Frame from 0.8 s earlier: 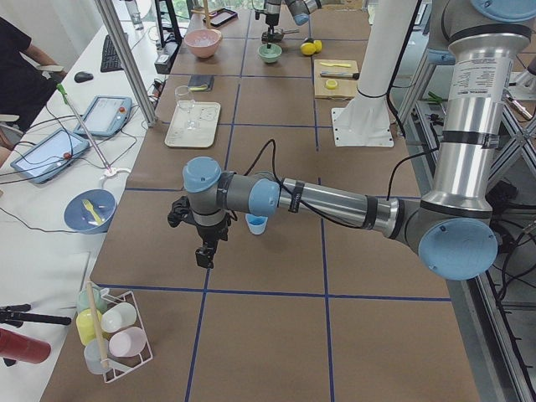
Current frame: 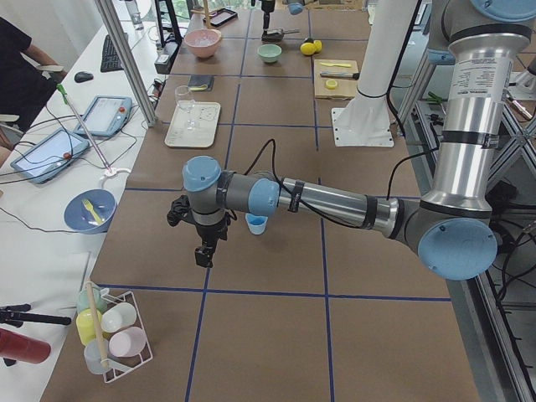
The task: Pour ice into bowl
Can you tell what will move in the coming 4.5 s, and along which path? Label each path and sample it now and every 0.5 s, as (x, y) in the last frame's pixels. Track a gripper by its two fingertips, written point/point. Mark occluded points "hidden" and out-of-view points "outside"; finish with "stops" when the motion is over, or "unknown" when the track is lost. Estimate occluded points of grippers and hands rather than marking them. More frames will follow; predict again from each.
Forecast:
robot's left gripper: (210, 265)/(224, 241) (210, 266)/(224, 241) (212, 265)/(226, 240) (212, 271)/(224, 244) (219, 290)/(225, 259) stops
robot's right gripper: (267, 35)/(267, 30) (267, 16)/(265, 9) (271, 1)/outside stops

